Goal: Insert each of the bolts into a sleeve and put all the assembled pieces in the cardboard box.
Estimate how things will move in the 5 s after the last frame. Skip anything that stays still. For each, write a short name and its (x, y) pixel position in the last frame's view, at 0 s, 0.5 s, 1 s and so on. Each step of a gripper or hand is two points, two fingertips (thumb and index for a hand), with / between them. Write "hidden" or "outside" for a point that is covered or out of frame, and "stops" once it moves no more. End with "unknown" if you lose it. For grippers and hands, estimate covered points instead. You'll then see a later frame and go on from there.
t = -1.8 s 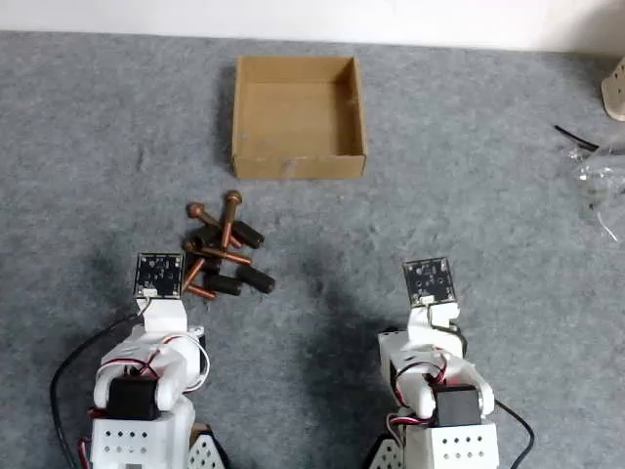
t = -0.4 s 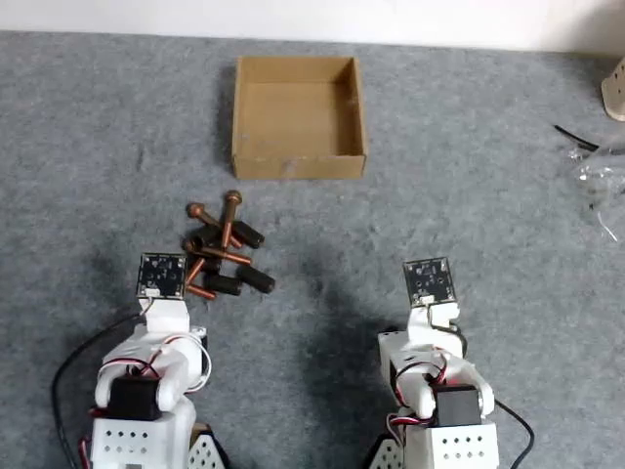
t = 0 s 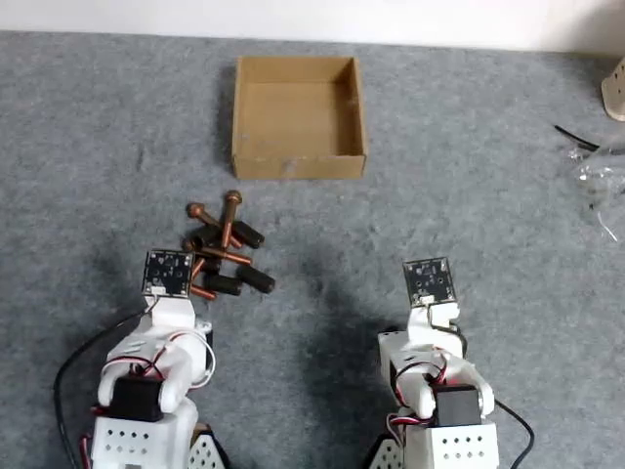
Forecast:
left gripper: (177, 326)/(185, 327) (154, 299)/(162, 302) (126, 275)/(134, 276) (115, 244)/(124, 245) (154, 199)/(163, 201) (103, 220)/(111, 217) (79, 240)/(87, 234) stops
right gripper: (398, 330)/(406, 329) (425, 325)/(433, 326) (428, 323)/(436, 324) (431, 321)/(438, 322) (431, 321)/(438, 322) (428, 316)/(436, 317) (373, 310)/(381, 308) (306, 300)/(328, 278) (262, 289)/(289, 256) (247, 288)/(269, 260) (249, 288)/(263, 268)

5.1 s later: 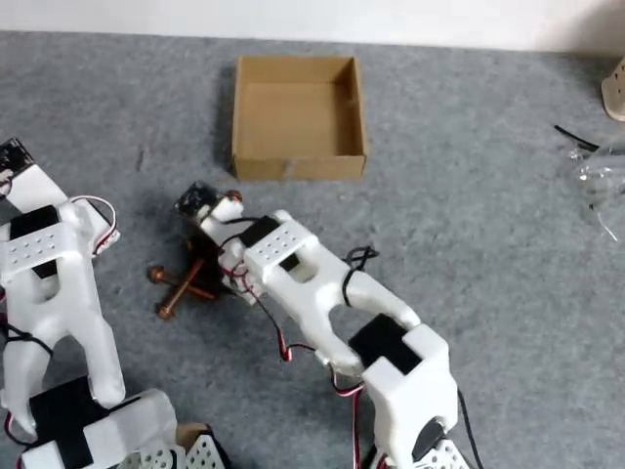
copper bolt: (229, 219) (229, 219) (229, 219) (229, 219) (229, 219) (229, 219) (229, 219) (226, 220) (222, 221) (219, 220) (199, 176)
left gripper: (83, 241)/(91, 235) (96, 236)/(104, 232) (123, 226)/(143, 220) (172, 216)/(199, 217) (207, 211)/(237, 217) (218, 214)/(248, 221) (217, 215)/(245, 219) (214, 217)/(239, 220) (215, 217)/(230, 219) (213, 216)/(226, 218) (191, 175)/(205, 177)
right gripper: (250, 287)/(262, 270) (254, 279)/(267, 263) (314, 267)/(330, 255) (338, 286)/(355, 275) (351, 296)/(370, 286) stops

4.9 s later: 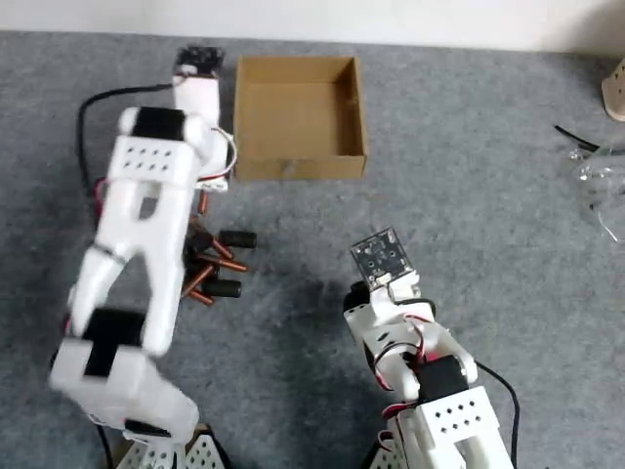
black sleeve: (359, 291) (363, 289) (358, 292) (347, 295) (336, 296) (335, 293) (331, 283) (323, 266) (313, 283) (315, 279) (317, 276)
copper bolt: (206, 182) (169, 154) (209, 175) (256, 199) (308, 229) (321, 237) (297, 220) (301, 223) (302, 225) (298, 228) (293, 224)
left gripper: (199, 178)/(213, 180) (159, 166)/(176, 168) (199, 181)/(217, 184) (247, 199)/(267, 203) (302, 229)/(321, 233) (318, 240)/(335, 244) (296, 219)/(312, 222) (299, 221)/(314, 224) (298, 221)/(315, 224) (294, 225)/(310, 227) (288, 218)/(306, 219)
right gripper: (349, 294)/(368, 284) (352, 290)/(373, 282) (345, 293)/(368, 284) (334, 294)/(357, 285) (323, 293)/(346, 283) (321, 290)/(343, 279) (316, 278)/(337, 265) (310, 259)/(330, 247) (302, 277)/(326, 265) (303, 273)/(326, 261) (303, 267)/(324, 256)

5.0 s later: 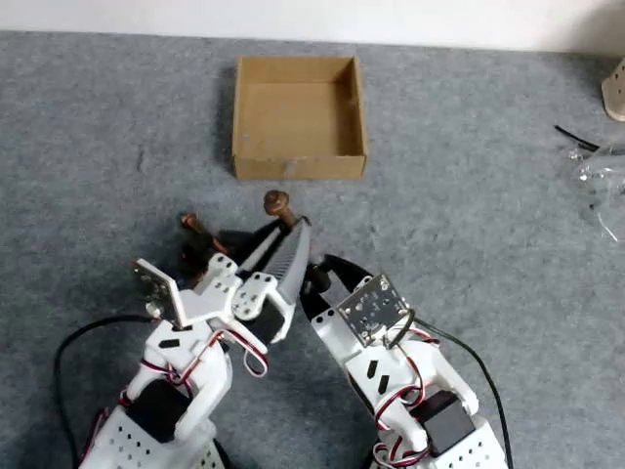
black sleeve: (317, 276) (318, 276) (327, 271) (327, 271) (327, 272) (326, 273) (329, 273) (332, 273) (335, 270) (338, 264) (337, 213)
copper bolt: (293, 224) (299, 232) (308, 243) (313, 251) (314, 252) (321, 258) (327, 262) (331, 265) (334, 263) (338, 257) (337, 205)
left gripper: (288, 218)/(306, 219) (293, 226)/(310, 228) (302, 238)/(319, 239) (307, 247)/(323, 248) (308, 248)/(326, 252) (310, 250)/(350, 276) (288, 238)/(328, 264) (250, 217)/(277, 227) (223, 210)/(235, 213) (198, 208)/(204, 210) (187, 206)/(193, 208)
right gripper: (303, 267)/(324, 256) (305, 268)/(327, 257) (313, 263)/(334, 252) (313, 264)/(334, 253) (313, 264)/(334, 253) (313, 265)/(335, 254) (315, 265)/(337, 254) (318, 264)/(341, 253) (320, 261)/(344, 250) (324, 255)/(349, 244) (323, 209)/(348, 199)

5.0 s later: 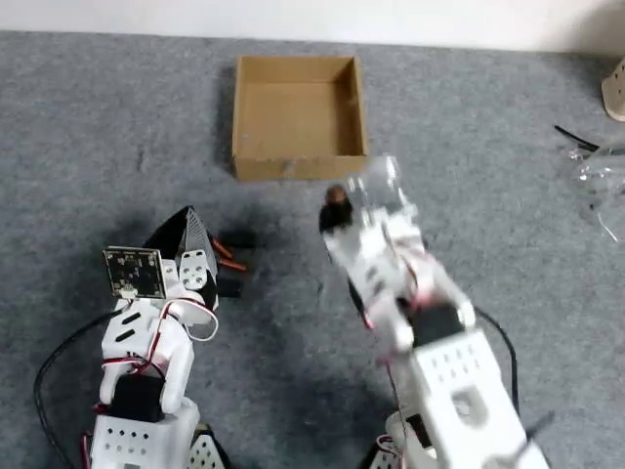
black sleeve: (337, 213) hidden hidden hidden hidden hidden hidden hidden (355, 127) stops
copper bolt: (337, 205) hidden hidden hidden hidden hidden hidden hidden (352, 116) stops
left gripper: (187, 206)/(193, 208) (187, 206)/(193, 208) (187, 206)/(193, 208) (187, 206)/(193, 208) (187, 206)/(193, 208) (187, 206)/(193, 208) (187, 206)/(193, 208) (187, 206)/(193, 208) (178, 208)/(184, 210) (176, 208)/(182, 210) (168, 208)/(174, 210)
right gripper: (323, 209)/(348, 199) (335, 162)/(356, 156) (343, 125)/(363, 121) (340, 124)/(365, 119) (338, 117)/(365, 112) (314, 106)/(347, 100) (303, 78)/(333, 72) (325, 140)/(355, 132) (298, 208)/(325, 194) (248, 247)/(270, 226) (235, 250)/(256, 227)
human hand: outside outside (446, 462)/(421, 451) (445, 467)/(431, 454) (500, 467)/(484, 466) outside outside outside outside outside outside

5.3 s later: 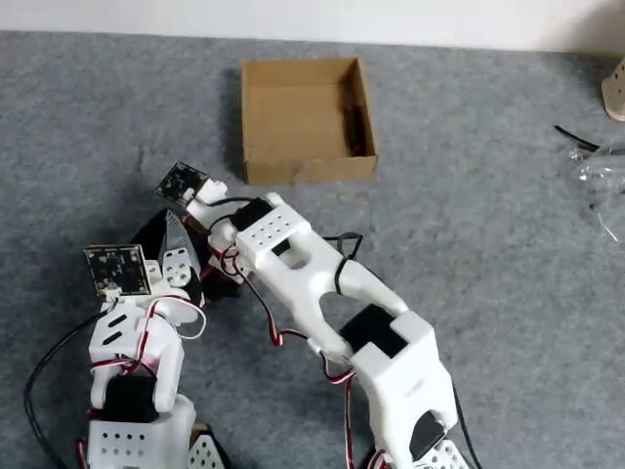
left gripper: (164, 208)/(170, 210) (164, 208)/(170, 210) (164, 208)/(170, 210) (164, 208)/(170, 210) (163, 207)/(169, 209) (159, 203)/(165, 205) (162, 195)/(169, 197) (183, 216)/(197, 215) (188, 226)/(212, 215) (186, 230)/(213, 214) (186, 233)/(210, 215)
right gripper: (228, 252)/(248, 228) (230, 251)/(247, 227) (233, 248)/(244, 230) (241, 239)/(252, 222) (268, 231)/(282, 216) (314, 240)/(331, 228) (324, 276)/(341, 263) (324, 276)/(341, 263) (330, 273)/(347, 261) stops

